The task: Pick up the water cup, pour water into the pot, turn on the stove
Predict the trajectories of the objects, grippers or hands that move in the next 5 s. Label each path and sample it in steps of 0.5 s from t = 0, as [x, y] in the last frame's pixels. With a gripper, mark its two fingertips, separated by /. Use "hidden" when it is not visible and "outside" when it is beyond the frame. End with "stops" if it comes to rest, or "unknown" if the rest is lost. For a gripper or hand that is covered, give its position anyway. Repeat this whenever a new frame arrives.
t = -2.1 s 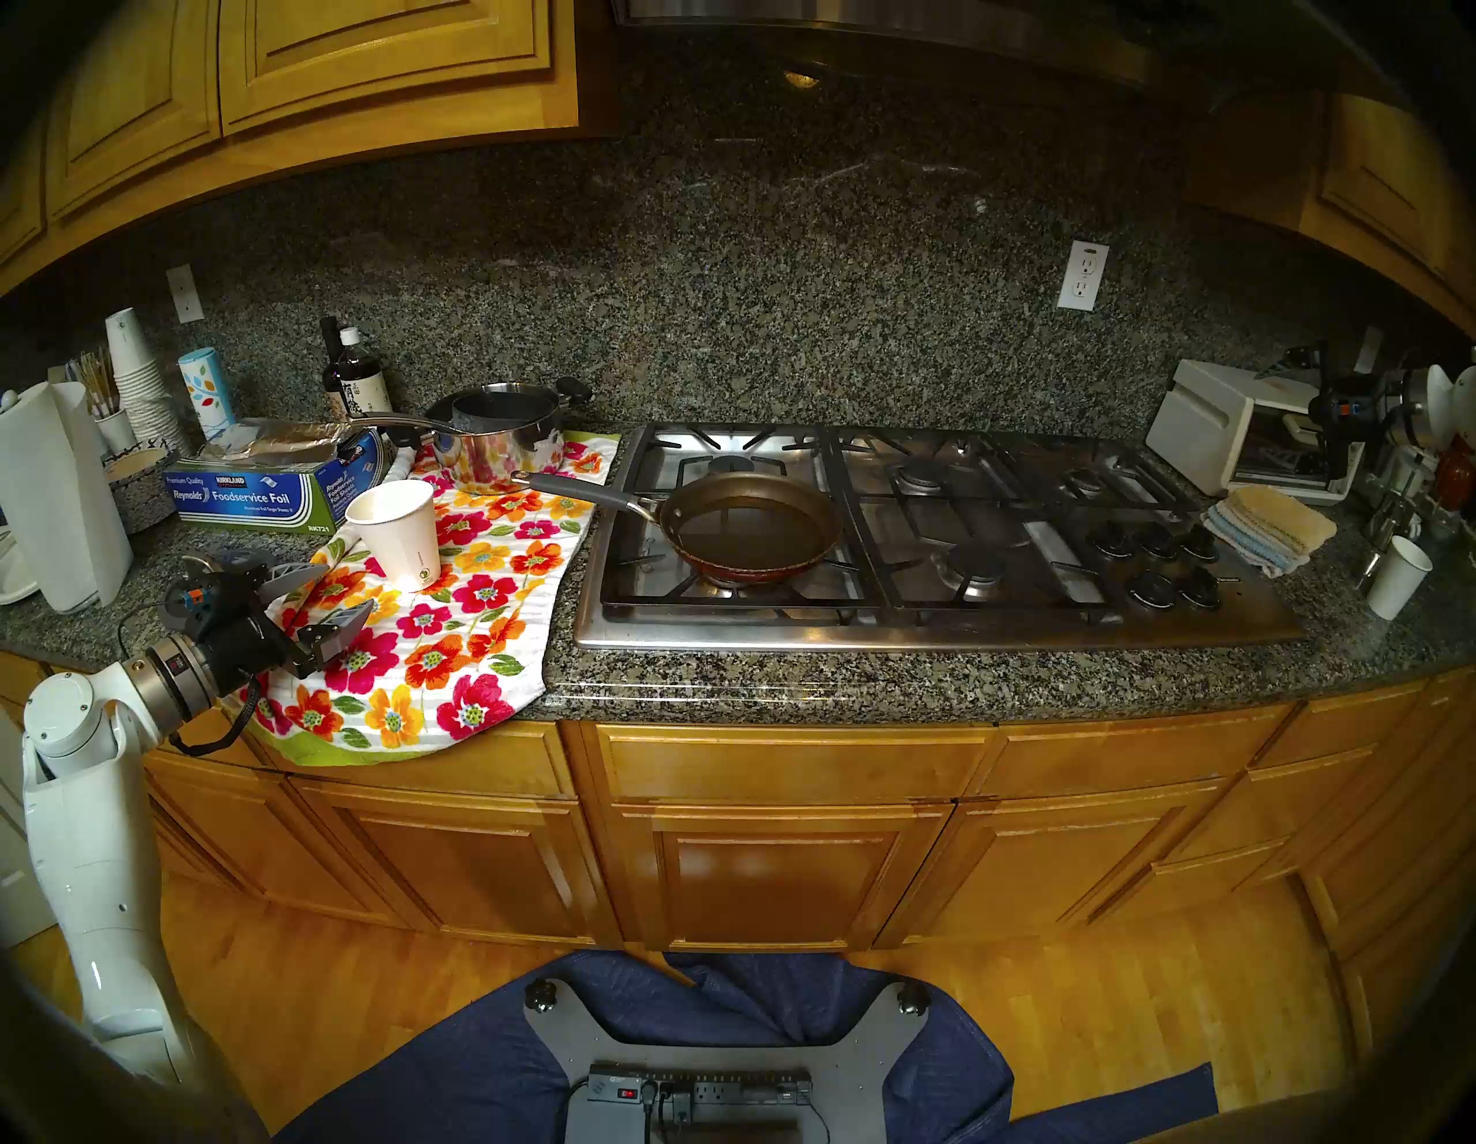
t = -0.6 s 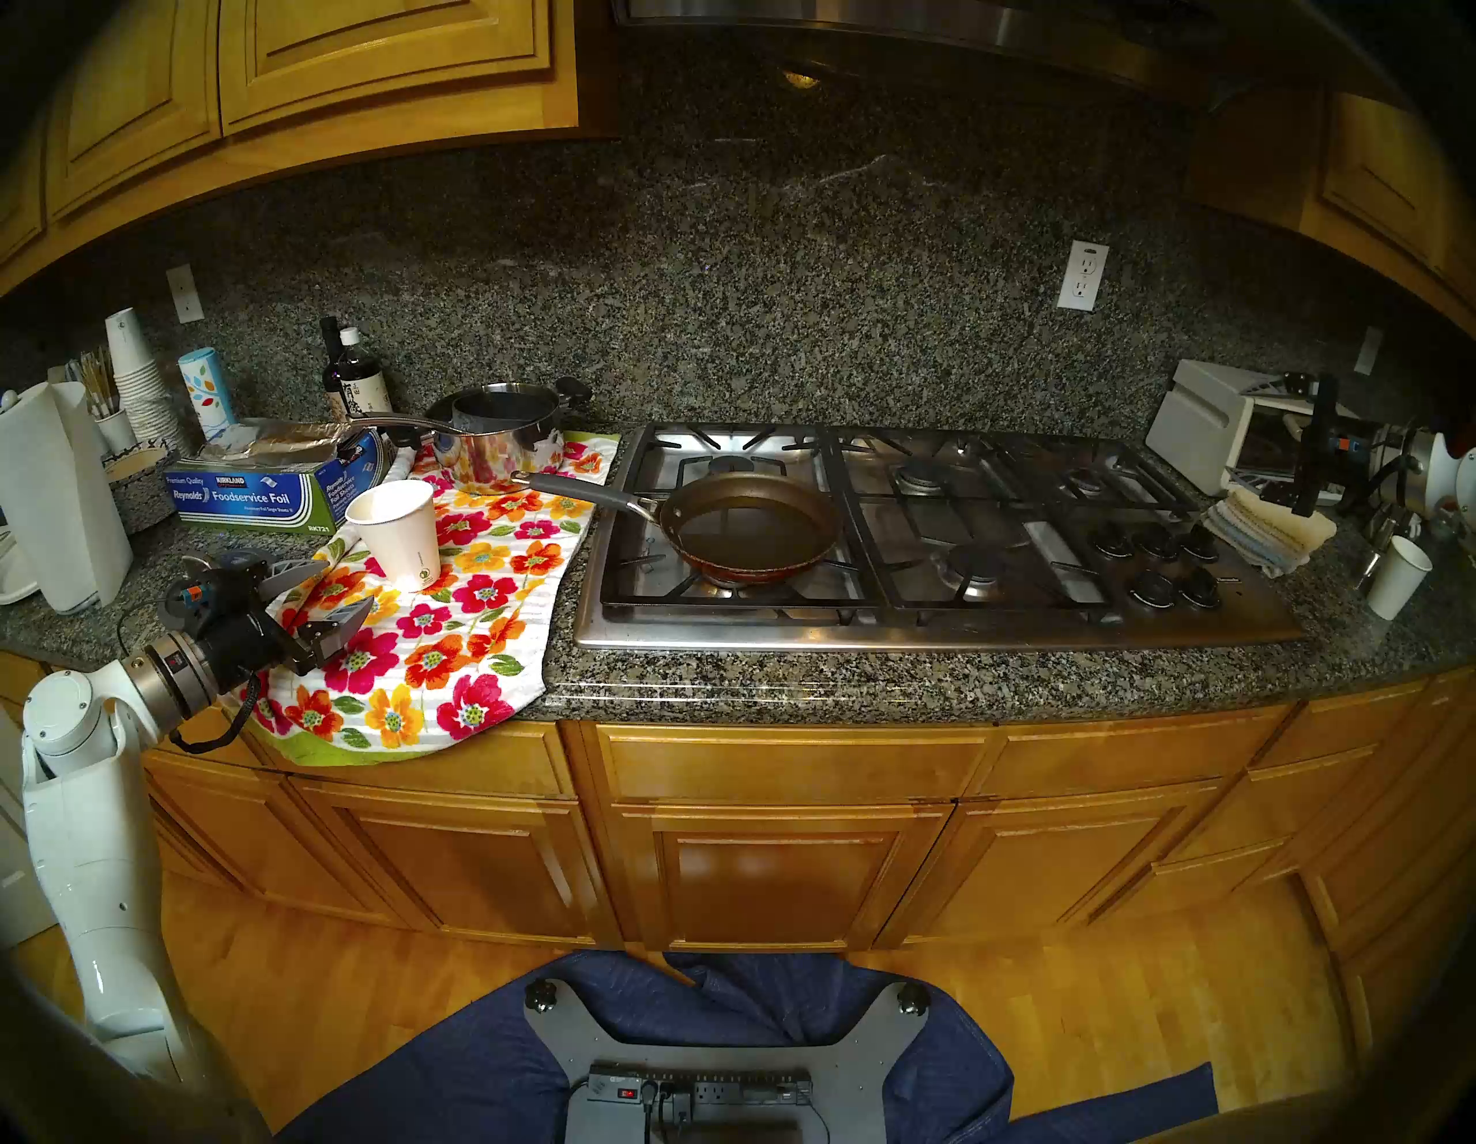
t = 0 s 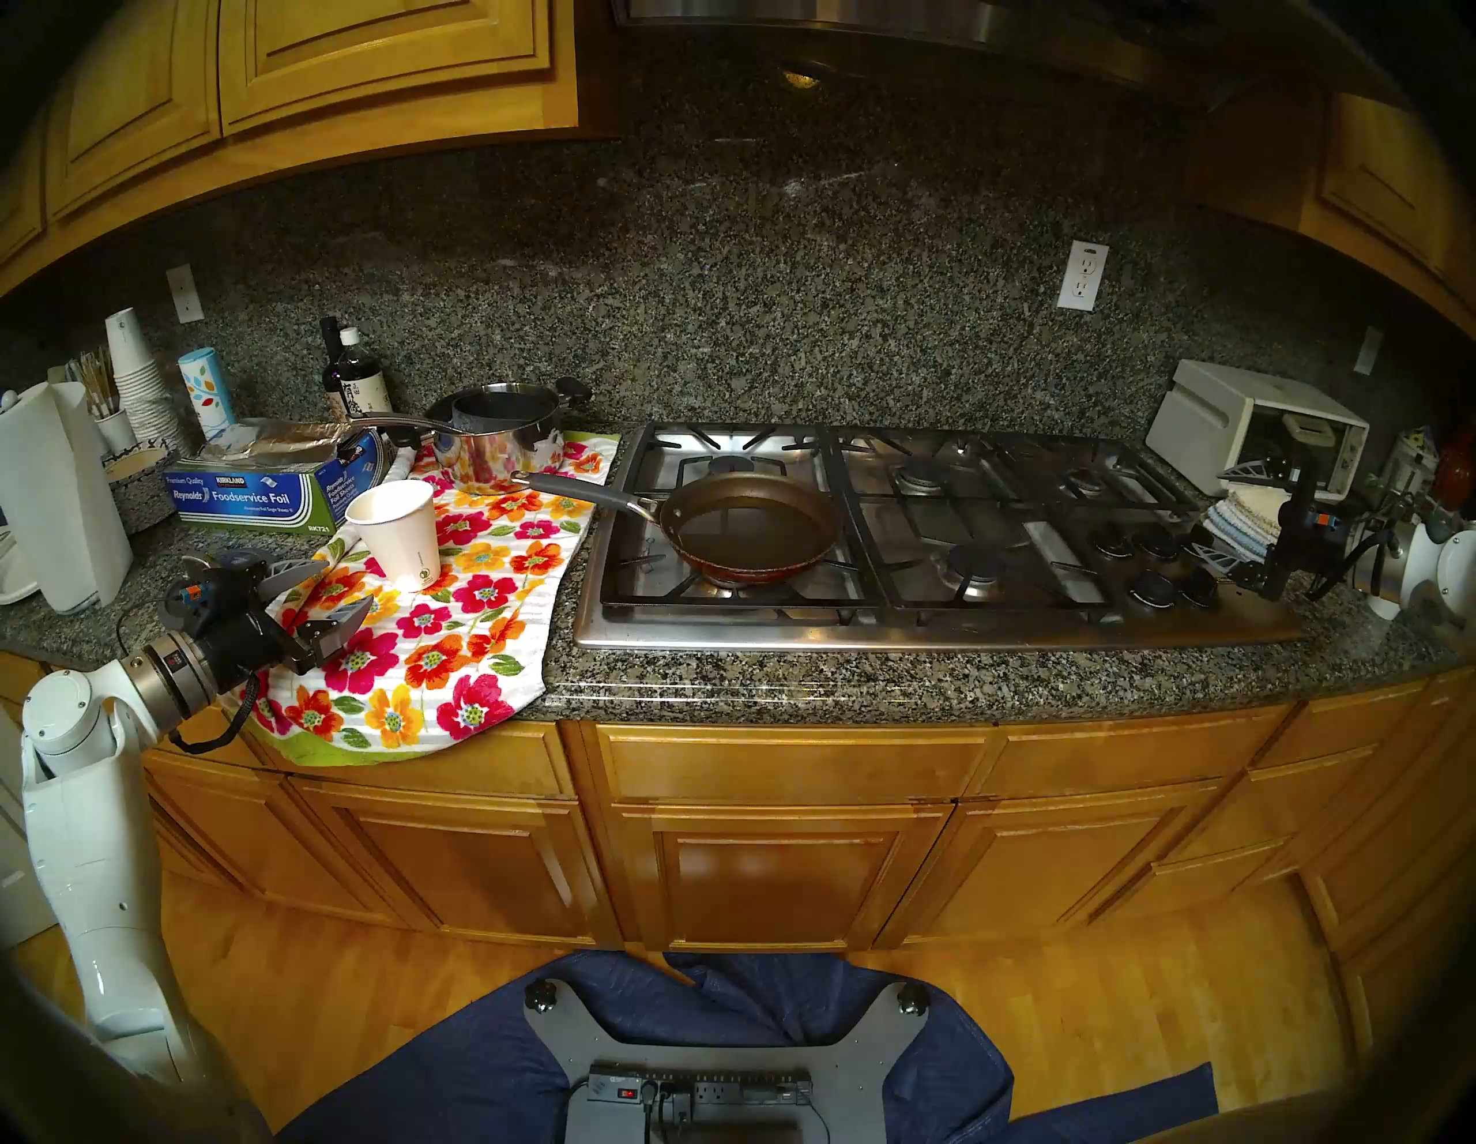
right gripper: [1188, 549]/[1218, 477] [1184, 536]/[1217, 463] [1180, 550]/[1211, 486] [1180, 580]/[1202, 523] [1185, 575]/[1199, 529] [1170, 577]/[1188, 533] [1155, 580]/[1176, 537] [1143, 582]/[1166, 542] [1135, 584]/[1158, 549] [1151, 577]/[1165, 556] [1147, 578]/[1162, 556]

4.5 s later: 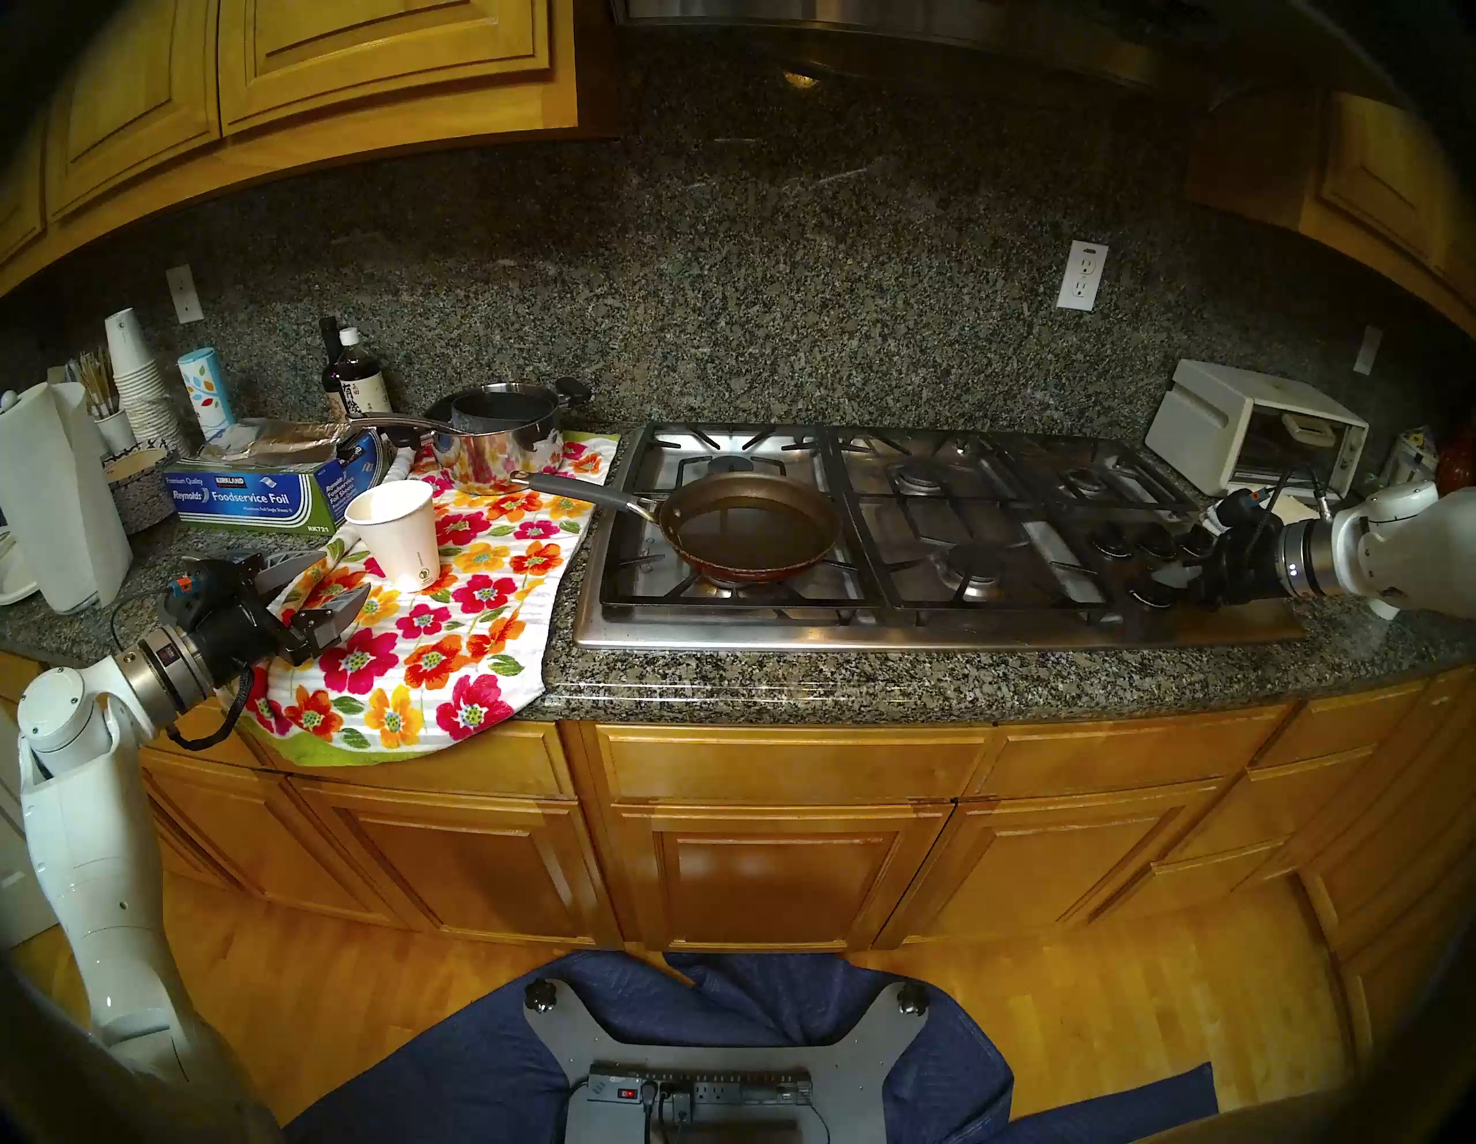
right gripper: [1151, 577]/[1165, 556] [1147, 578]/[1162, 556] [1144, 579]/[1160, 556] [1138, 592]/[1156, 555] [1130, 609]/[1151, 554] [1148, 628]/[1178, 531] [1164, 613]/[1200, 517] [1162, 587]/[1190, 528] [1151, 580]/[1173, 542] [1137, 582]/[1161, 544] [1134, 582]/[1157, 548]

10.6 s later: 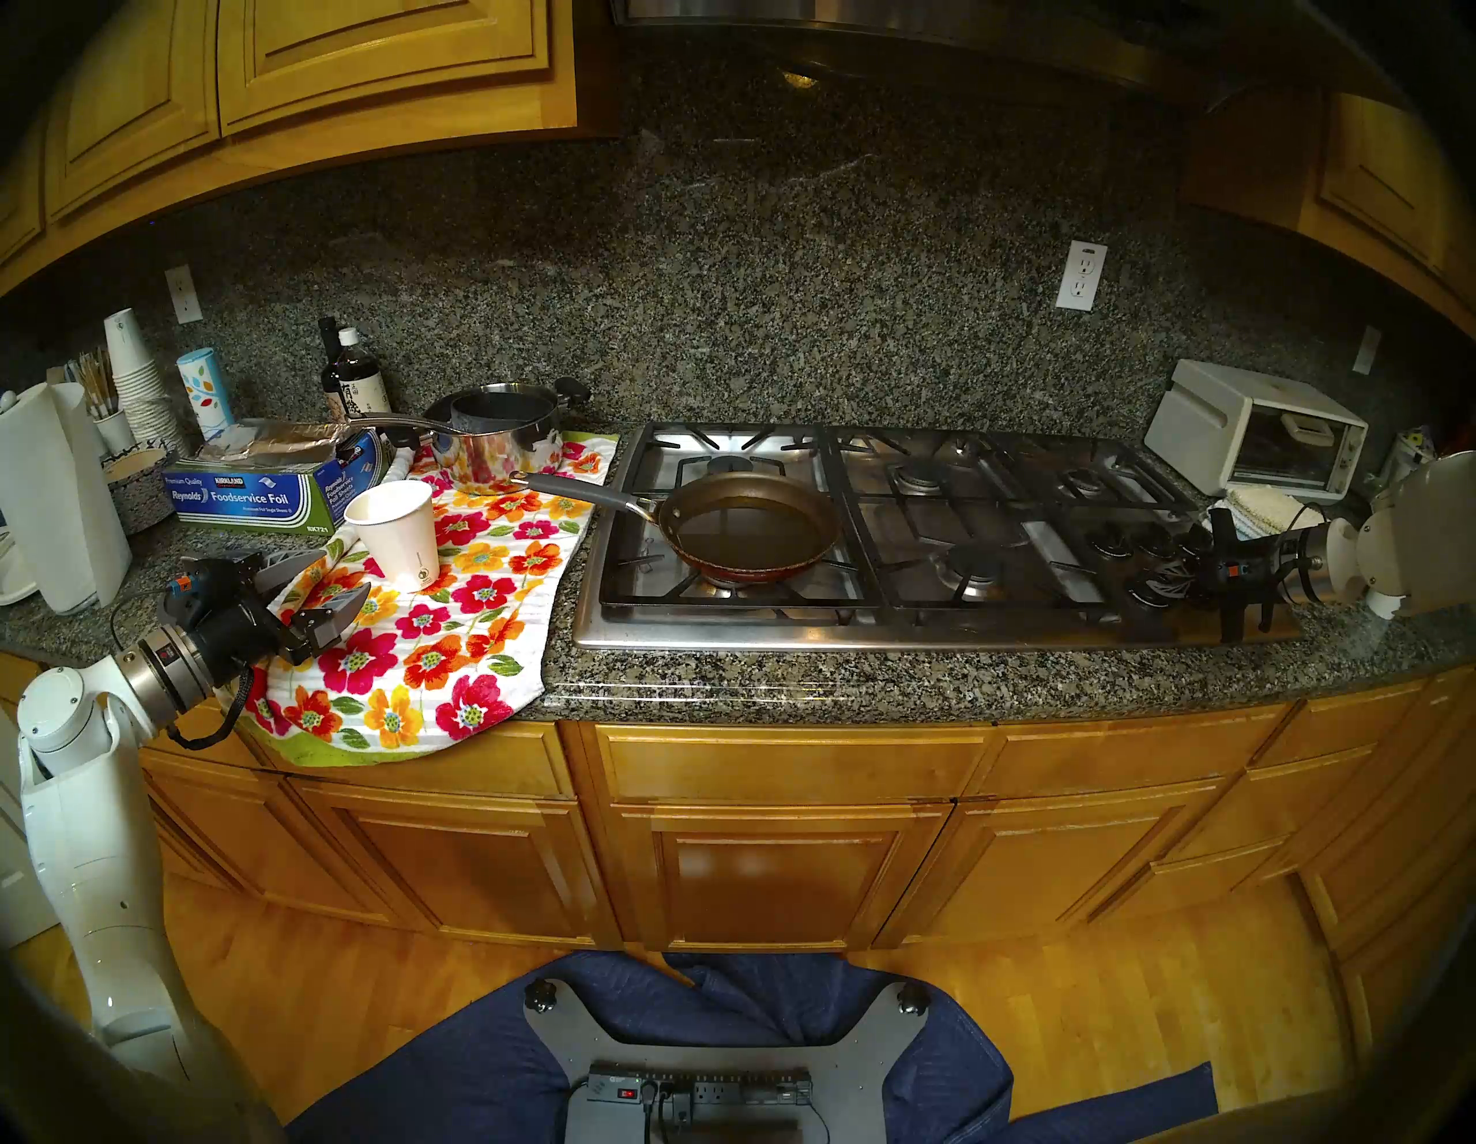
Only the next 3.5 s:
right gripper: [1146, 581]/[1153, 572] [1146, 584]/[1148, 572] [1148, 586]/[1144, 574] [1155, 592]/[1143, 569] [1162, 597]/[1142, 565] [1176, 598]/[1157, 548] [1213, 600]/[1174, 530] [1225, 542]/[1206, 468]

